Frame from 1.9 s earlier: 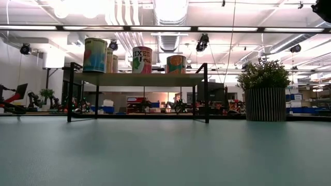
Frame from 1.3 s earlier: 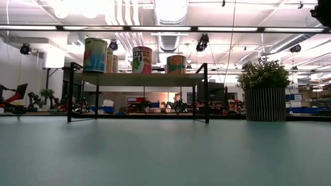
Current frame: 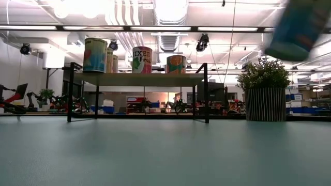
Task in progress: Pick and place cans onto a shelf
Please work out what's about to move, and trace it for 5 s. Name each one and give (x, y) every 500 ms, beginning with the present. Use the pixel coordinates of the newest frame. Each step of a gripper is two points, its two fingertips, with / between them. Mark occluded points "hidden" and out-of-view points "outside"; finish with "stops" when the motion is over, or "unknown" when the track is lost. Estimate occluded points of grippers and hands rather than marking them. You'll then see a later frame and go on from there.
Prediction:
blue and yellow cherries can: (299, 26) (201, 0) (162, 2) (152, 35) (148, 52) (146, 62) (147, 64) (148, 64) (148, 64) (141, 64) (131, 63)
robot's right gripper: outside/(329, 11) outside outside/(172, 1) (147, 22)/(154, 28) (140, 40)/(148, 45) (137, 51)/(146, 55) (137, 52)/(146, 55) (145, 41)/(151, 45) (160, 53)/(160, 53) (146, 62)/(146, 62) (143, 53)/(143, 53)

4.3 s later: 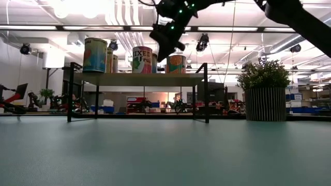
blue and yellow cherries can: (147, 64) (131, 63) (131, 63) (131, 63) (131, 63) (131, 63) (131, 63) (130, 62) (127, 61) (126, 60) (125, 59)
robot's left gripper: outside outside outside outside (134, 25)/(134, 25) (133, 53)/(133, 53) (131, 55)/(131, 55) (130, 56)/(130, 56) (127, 54)/(127, 54) (127, 52)/(127, 52) (126, 51)/(126, 51)
robot's right gripper: (158, 62)/(158, 62) (147, 57)/(147, 57) (146, 30)/(146, 30) (161, 15)/(161, 15) (186, 17)/(186, 17) (195, 22)/(195, 22) stops

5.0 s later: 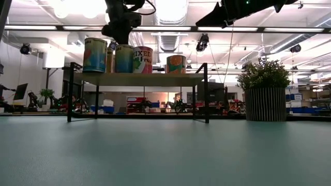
robot's left gripper: (126, 51)/(126, 51) (126, 50)/(126, 50) (123, 48)/(123, 48) (123, 46)/(123, 46) (130, 25)/(130, 25) (114, 11)/(114, 11) (115, 21)/(115, 21) (121, 35)/(121, 35) (121, 37)/(121, 37) (120, 38)/(120, 38) (119, 39)/(119, 39)
robot's right gripper: (196, 24)/(196, 24) (196, 25)/(196, 25) (196, 25)/(196, 25) (196, 25)/(196, 25) (197, 27)/(197, 27) (188, 26)/(188, 26) (151, 23)/(151, 23) (136, 32)/(136, 32) (129, 35)/(129, 35) (126, 35)/(126, 35) (127, 39)/(127, 39)

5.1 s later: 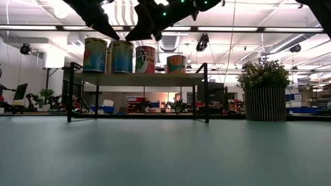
robot's left gripper: (119, 39)/(119, 39) (120, 39)/(120, 39) (122, 45)/(122, 45) (120, 44)/(120, 44) (123, 41)/(123, 41) (121, 42)/(121, 42) (121, 44)/(121, 44) (122, 44)/(122, 44) (125, 37)/(125, 37) (127, 46)/(127, 46) (127, 44)/(127, 44)
robot's right gripper: (127, 39)/(127, 39) (129, 41)/(129, 41) (129, 41)/(129, 41) (130, 41)/(130, 41) (131, 41)/(131, 41) (129, 37)/(129, 37) (128, 40)/(128, 40) (130, 42)/(130, 42) (138, 35)/(138, 35) (153, 24)/(153, 24) (158, 17)/(158, 17)

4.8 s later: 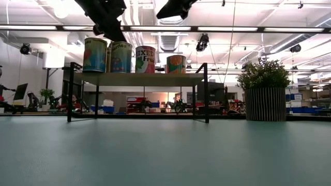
robot's left gripper: (127, 46)/(127, 46) (127, 45)/(127, 45) (128, 44)/(128, 44) (128, 43)/(128, 43) (127, 26)/(127, 26) (115, 8)/(115, 8) outside outside outside outside outside
robot's right gripper: (158, 17)/(158, 17) (158, 17)/(158, 17) (159, 18)/(159, 18) (160, 19)/(160, 19) (163, 14)/(163, 14) outside (182, 6)/(182, 6) (182, 3)/(182, 3) (183, 4)/(183, 4) stops

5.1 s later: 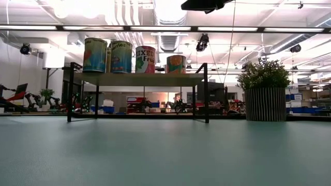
green can: hidden hidden hidden hidden (134, 5) (133, 13) (132, 33) (132, 52) (133, 60) (134, 62) (134, 63)
robot's left gripper: outside outside outside outside outside (123, 0)/outside (122, 25)/(133, 21) (126, 44)/(136, 42) (129, 52)/(138, 51) (128, 55)/(138, 54) (128, 55)/(138, 54)
robot's right gripper: (183, 6)/(183, 6) (184, 7)/(184, 7) (184, 7)/(184, 7) (189, 13)/(189, 13) (196, 11)/(196, 11) (198, 10)/(198, 10) (198, 10)/(198, 10) (197, 18)/(197, 18) (197, 22)/(197, 22) stops

